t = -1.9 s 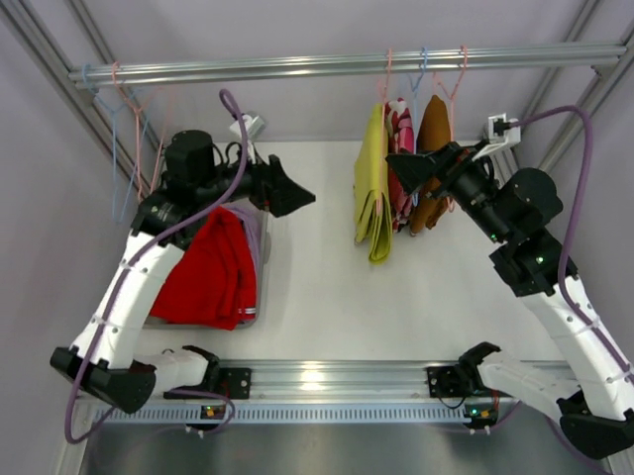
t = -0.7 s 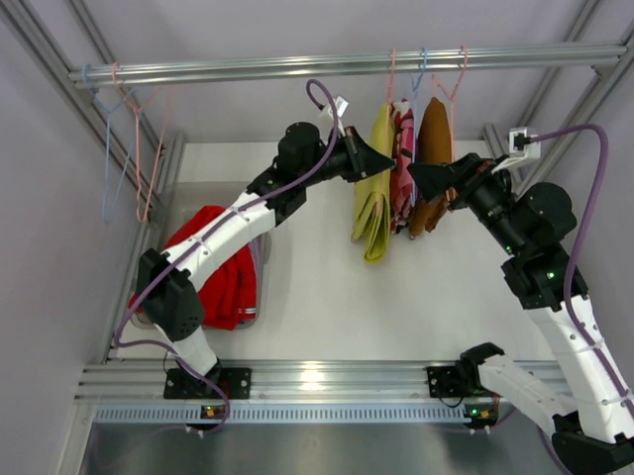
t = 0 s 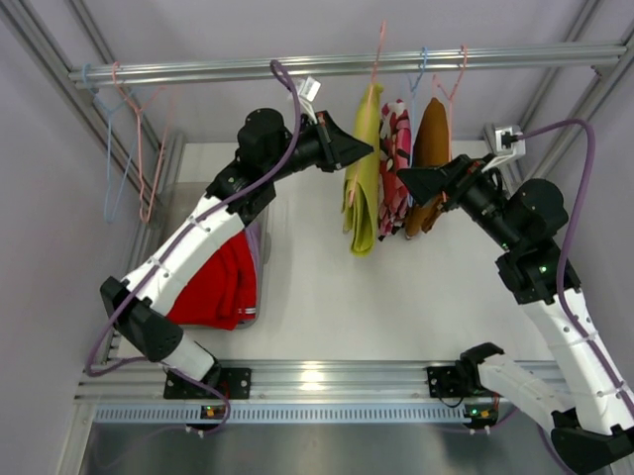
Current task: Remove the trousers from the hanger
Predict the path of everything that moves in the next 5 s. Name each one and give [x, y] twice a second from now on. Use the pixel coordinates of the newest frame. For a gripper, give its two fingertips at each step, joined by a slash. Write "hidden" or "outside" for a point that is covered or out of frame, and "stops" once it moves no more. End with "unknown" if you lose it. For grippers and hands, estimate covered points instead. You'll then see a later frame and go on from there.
yellow-green trousers: [363, 173] [340, 207] [347, 228] [345, 226] [349, 223] [357, 215] [359, 212] [358, 210] [353, 209] [347, 207] [347, 204]
pink wire hanger: [366, 121] [341, 160] [345, 180] [345, 186] [349, 181] [358, 165] [363, 152] [363, 148] [357, 148] [352, 145] [351, 141]
robot's left gripper: [372, 146]/[372, 146] [345, 192]/[345, 192] [342, 215]/[342, 215] [331, 208]/[343, 215] [253, 188]/[285, 216] [278, 232]/[299, 267] [298, 202]/[320, 235] [284, 206]/[306, 244] [293, 208]/[314, 241] [297, 196]/[315, 217] [307, 199]/[311, 204]
robot's right gripper: [400, 168]/[425, 166] [384, 163]/[403, 162] [329, 178]/[341, 180] [317, 174]/[317, 174] [317, 179]/[317, 179] [323, 153]/[323, 153] [330, 128]/[330, 128] [331, 124]/[331, 124] [320, 128]/[320, 128] [318, 122]/[318, 122] [318, 118]/[319, 118]

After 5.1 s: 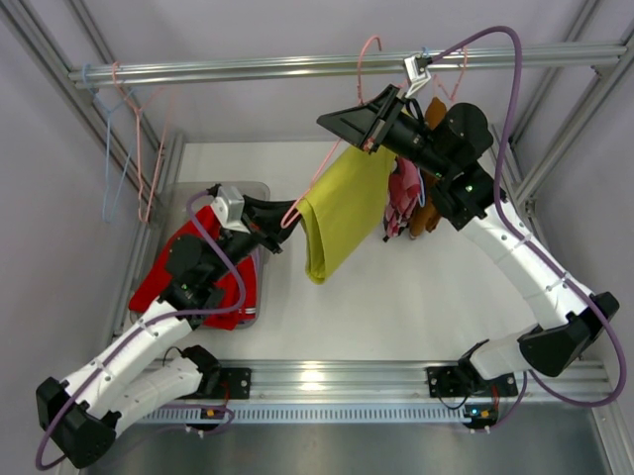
yellow-green trousers: [347, 203] [337, 215] [315, 226] [277, 184] [216, 168] [110, 238] [136, 293] [155, 284] [200, 273] [204, 259] [206, 262]
pink wire hanger: [351, 141] [347, 158] [335, 182] [322, 180] [313, 184] [307, 197] [309, 199] [311, 198] [317, 198] [326, 194] [325, 193]
robot's left gripper: [309, 201]/[309, 201] [296, 200]/[296, 200] [276, 178]/[276, 178] [233, 128]/[233, 128] [130, 70]/[130, 70] outside [81, 244]/[81, 244] [96, 239]/[96, 239] [186, 212]/[186, 212] [204, 199]/[204, 199] [194, 182]/[228, 199]
robot's right gripper: [318, 118]/[318, 119] [324, 148]/[324, 148] [314, 171]/[314, 171] [303, 181]/[303, 181] [294, 198]/[294, 198] [283, 223]/[283, 222] [285, 226]/[285, 225] [287, 227]/[287, 226] [292, 226]/[292, 226] [301, 221]/[301, 220] [302, 217]/[302, 216]

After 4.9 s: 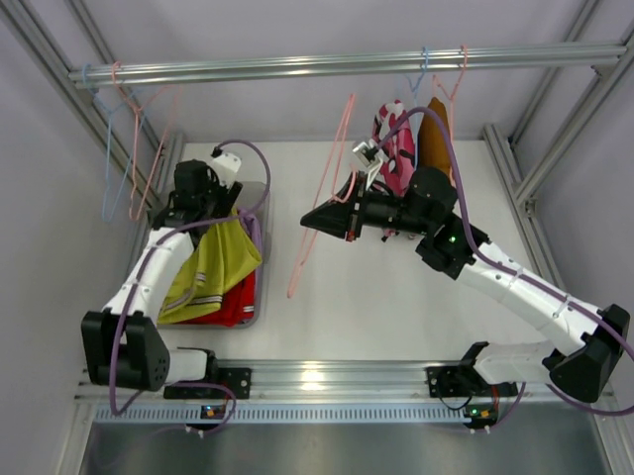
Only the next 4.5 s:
pink wire hanger: [328, 193] [317, 194] [289, 211] [278, 215] [276, 201] [206, 160] [174, 122] [178, 135] stops
robot's left gripper: [198, 189]/[224, 202] [202, 172]/[238, 198] [240, 228]/[262, 256] [253, 230]/[269, 247] [256, 235]/[256, 235] [202, 209]/[202, 209] [174, 156]/[174, 156] [174, 177]/[189, 177] [151, 179]/[194, 183] [160, 198]/[202, 206]
robot's right gripper: [302, 219]/[302, 219] [294, 209]/[294, 209] [268, 208]/[268, 208] [256, 209]/[257, 209] [248, 204]/[267, 208] [285, 205]/[303, 194] [295, 212]/[315, 195] [298, 211]/[318, 195] [303, 208]/[325, 189] [414, 151]/[449, 142]

